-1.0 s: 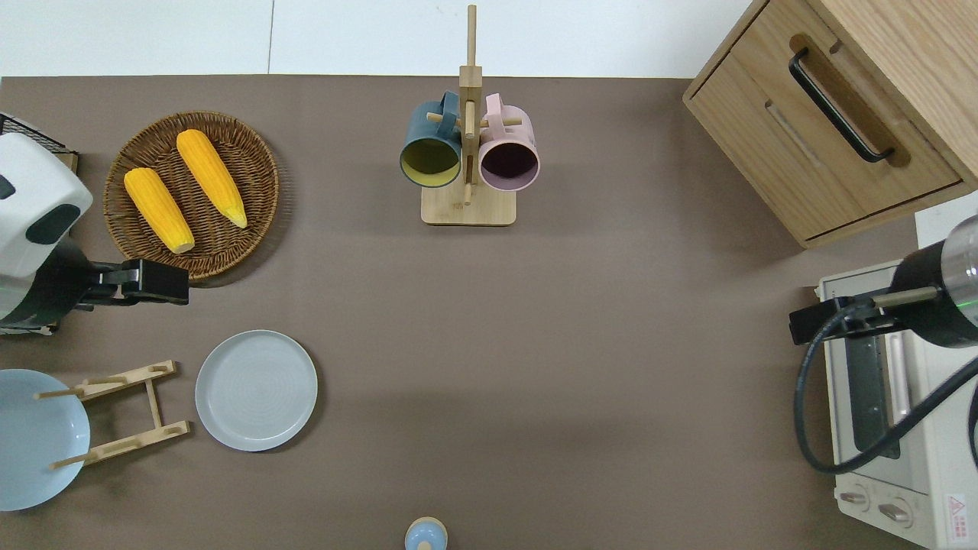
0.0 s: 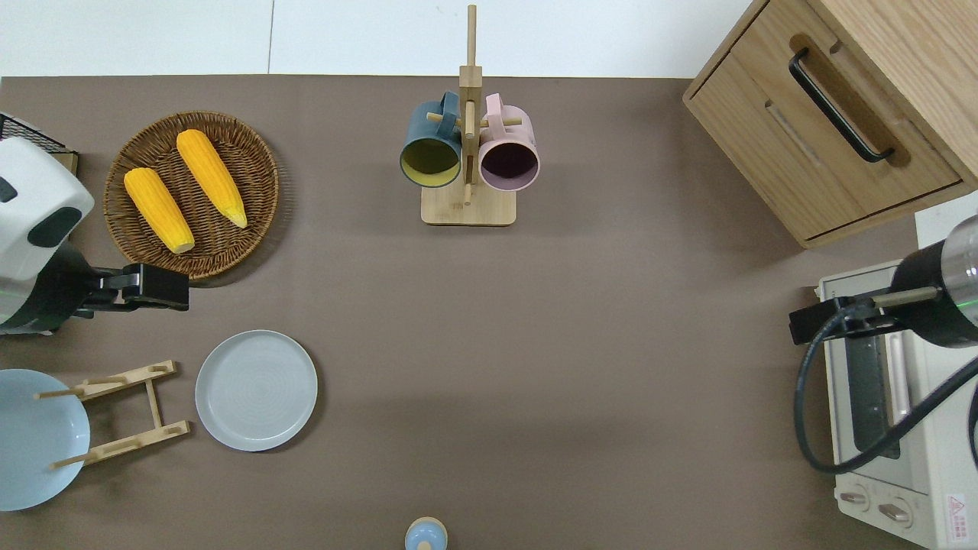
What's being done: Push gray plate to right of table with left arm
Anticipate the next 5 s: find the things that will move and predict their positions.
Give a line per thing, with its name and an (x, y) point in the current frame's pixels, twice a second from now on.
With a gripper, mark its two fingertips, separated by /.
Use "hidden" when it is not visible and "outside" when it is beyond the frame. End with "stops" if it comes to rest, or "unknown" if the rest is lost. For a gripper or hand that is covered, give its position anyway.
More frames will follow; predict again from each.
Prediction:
gray plate: (257, 390) (257, 390) (257, 390) (257, 390) (255, 391) (251, 394) (251, 394) (303, 387) (434, 379) (506, 372) (533, 368)
left gripper: (188, 286)/(188, 299) (184, 340)/(184, 352) (199, 381)/(199, 392) (219, 400)/(219, 410) (218, 398)/(218, 409) (211, 397)/(211, 409) (209, 397)/(209, 409) (265, 389)/(268, 401) (409, 384)/(413, 396) (488, 380)/(494, 391) (512, 376)/(518, 386)

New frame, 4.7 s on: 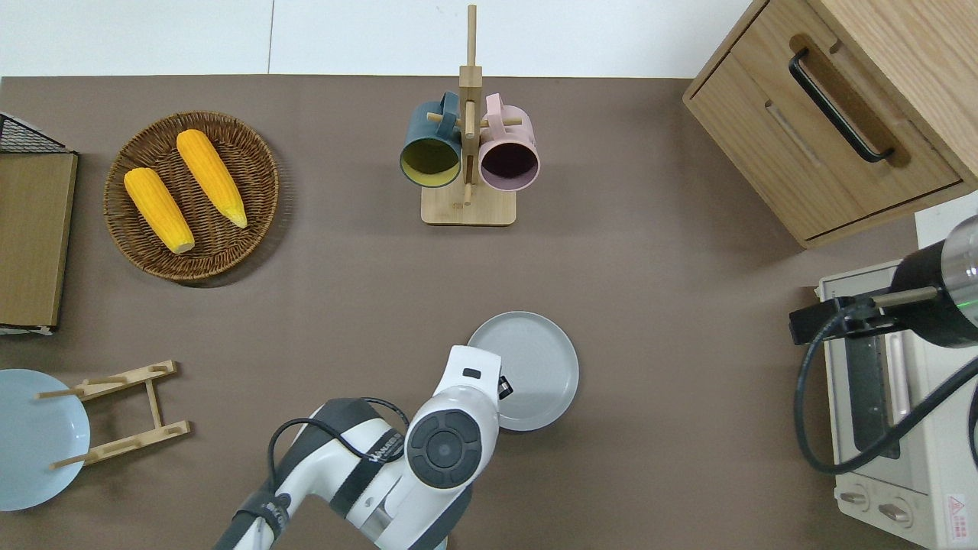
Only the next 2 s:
gray plate: (521, 370) (538, 368) (555, 366) stops
left gripper: (504, 379)/(510, 390) (516, 374)/(522, 384) (528, 369)/(533, 379) (506, 358)/(509, 369) (411, 333)/(412, 346)

